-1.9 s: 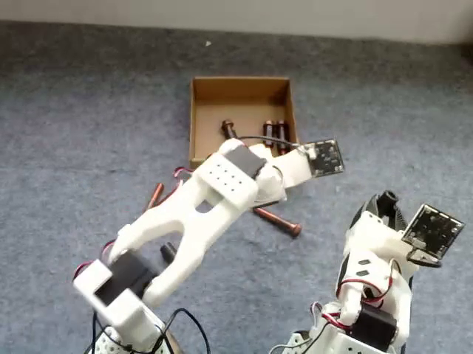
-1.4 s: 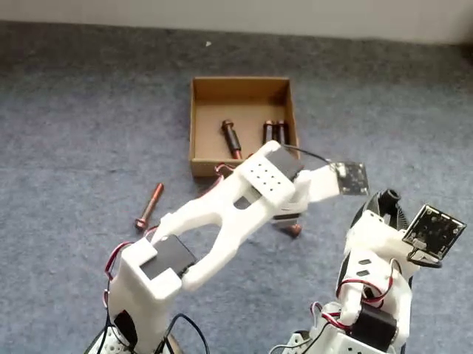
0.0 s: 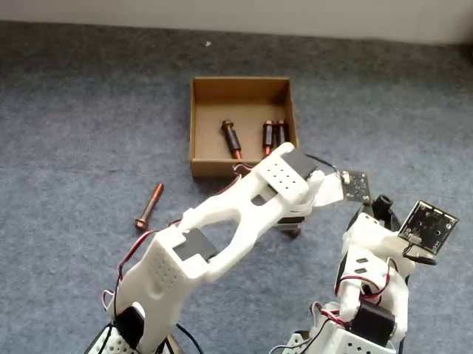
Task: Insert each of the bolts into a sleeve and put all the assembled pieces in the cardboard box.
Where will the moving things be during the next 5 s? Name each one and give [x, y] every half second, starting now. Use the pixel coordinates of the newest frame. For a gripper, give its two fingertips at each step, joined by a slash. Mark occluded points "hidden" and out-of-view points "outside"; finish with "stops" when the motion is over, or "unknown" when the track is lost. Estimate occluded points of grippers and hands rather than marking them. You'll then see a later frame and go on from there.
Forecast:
black sleeve: [381, 206] [382, 207] [381, 207] [396, 211] [425, 218] [453, 225] [453, 225] [453, 225] [445, 221] [404, 204] [358, 191]
left gripper: [286, 215]/[285, 232] [287, 216]/[285, 233] [294, 215]/[294, 233] [295, 216]/[295, 234] [290, 218]/[289, 237] [285, 221]/[283, 240] [288, 217]/[288, 233] [289, 219]/[289, 231] [285, 216]/[286, 223] [266, 191]/[269, 198] [237, 172]/[242, 178]
right gripper: [371, 200]/[389, 210] [372, 201]/[390, 212] [370, 202]/[390, 209] [386, 204]/[405, 212] [414, 209]/[432, 222] [442, 214]/[459, 232] [442, 214]/[459, 232] [442, 214]/[459, 232] [434, 211]/[451, 227] [394, 197]/[413, 207] [347, 187]/[369, 191]

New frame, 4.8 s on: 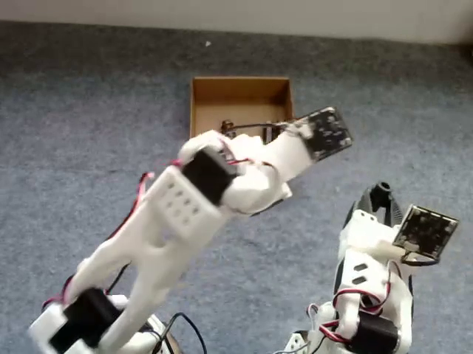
copper bolt: hidden [210, 174] [175, 174] [170, 168] [179, 166] [196, 174] [208, 181] [215, 185] [230, 186] [239, 185] [242, 179]
black sleeve: [380, 193] [326, 188] [283, 190] [248, 191] [222, 196] [220, 197] [220, 197] [222, 197] [233, 192] [239, 188] [242, 182]
left gripper: [255, 176]/[259, 182] [209, 166]/[218, 172] [169, 168]/[186, 171] [161, 164]/[178, 164] [168, 163]/[186, 161] [183, 169]/[202, 170] [194, 174]/[213, 176] [202, 178]/[221, 180] [215, 181]/[229, 187] [203, 179]/[217, 185] [175, 177]/[190, 181]
right gripper: [370, 188]/[390, 195] [314, 187]/[336, 186] [271, 190]/[293, 186] [236, 192]/[256, 183] [211, 198]/[228, 184] [209, 200]/[224, 184] [209, 200]/[224, 184] [211, 198]/[226, 182] [224, 192]/[241, 176] [229, 187]/[249, 173] [230, 180]/[251, 168]

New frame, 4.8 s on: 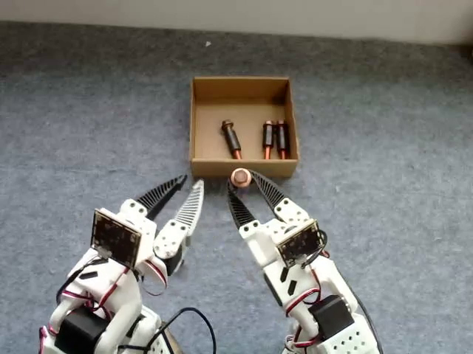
copper bolt: [241, 184] [244, 172] [247, 160] [250, 150] [249, 143] [250, 139] hidden hidden [244, 139] stops
black sleeve: [241, 187] [244, 175] [247, 163] [249, 152] [249, 143] [249, 138] hidden hidden [243, 137] stops
left gripper: [187, 176]/[202, 180] [157, 179]/[172, 183] [127, 183]/[143, 185] [103, 186]/[120, 187] [103, 186]/[120, 187] [103, 186]/[120, 187] [94, 188]/[110, 189] [81, 191]/[97, 191] [65, 196]/[82, 193] [59, 198]/[75, 194] [59, 198]/[75, 194]
right gripper: [229, 184]/[251, 171] [232, 173]/[253, 162] [234, 161]/[255, 153] [237, 150]/[257, 145] [239, 143]/[257, 137] [239, 139]/[257, 133] [235, 143]/[257, 136] [218, 170]/[240, 160] [181, 230]/[202, 215] [167, 256]/[185, 240] [166, 258]/[182, 245]

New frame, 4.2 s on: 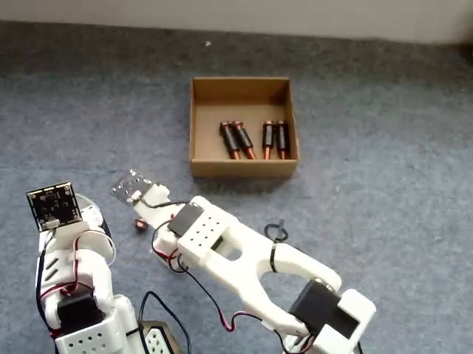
copper bolt: [150, 206] [150, 206] [150, 206] [150, 206] [150, 206] [150, 206] [150, 206] [150, 206] [151, 207] [153, 210] [157, 216]
left gripper: [59, 198]/[75, 194] [59, 198]/[75, 194] [59, 198]/[75, 194] [59, 198]/[75, 194] [86, 187]/[102, 186] [118, 195]/[134, 200] [125, 195]/[140, 202] [132, 195]/[147, 204] [139, 202]/[154, 210] [145, 208]/[157, 216] [149, 212]/[154, 221]
right gripper: [167, 254]/[186, 237] [166, 257]/[183, 242] [166, 259]/[181, 247] [178, 239]/[192, 228] [231, 211]/[247, 203] [280, 201]/[299, 198] stops

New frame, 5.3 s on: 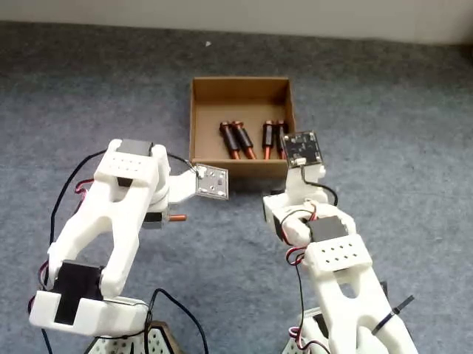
copper bolt: [160, 219] [164, 221] [168, 223] [169, 223] [169, 223] [169, 223] [169, 222] [169, 220] [167, 220] [158, 229] [161, 195]
left gripper: [151, 215]/[152, 224] [151, 207]/[159, 217] [151, 200]/[166, 210] [147, 205]/[171, 207] [150, 234]/[174, 227] [158, 238]/[187, 216] [159, 235]/[186, 212] [158, 232]/[180, 212] [156, 229]/[171, 213] [152, 230]/[160, 223] [154, 190]/[163, 187]

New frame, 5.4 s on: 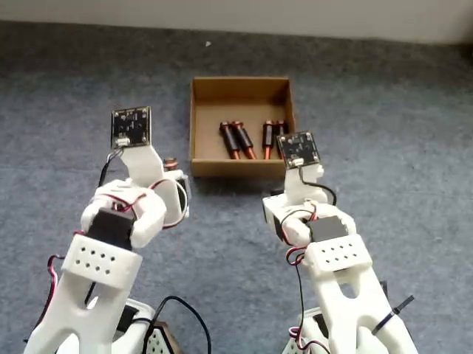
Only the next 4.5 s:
copper bolt: [171, 184] [193, 183] [195, 173] [204, 172] [212, 171] [216, 174] [217, 178] [225, 190] [232, 202] [239, 209]
black sleeve: hidden [282, 199] [270, 201] [258, 201] [247, 201] [240, 204] [235, 208] stops
left gripper: [165, 174]/[177, 174] [186, 176]/[200, 176] [184, 167]/[199, 166] [192, 167]/[207, 165] [199, 166]/[216, 164] [203, 168]/[220, 165] [203, 170]/[220, 168] [210, 181]/[235, 184] [216, 191]/[250, 200] [215, 200]/[253, 211]
right gripper: [279, 201]/[297, 198] [271, 199]/[290, 195] [259, 200]/[279, 194] [248, 201]/[267, 192] [237, 202]/[255, 190] [229, 205]/[246, 191] [224, 209]/[241, 195] stops

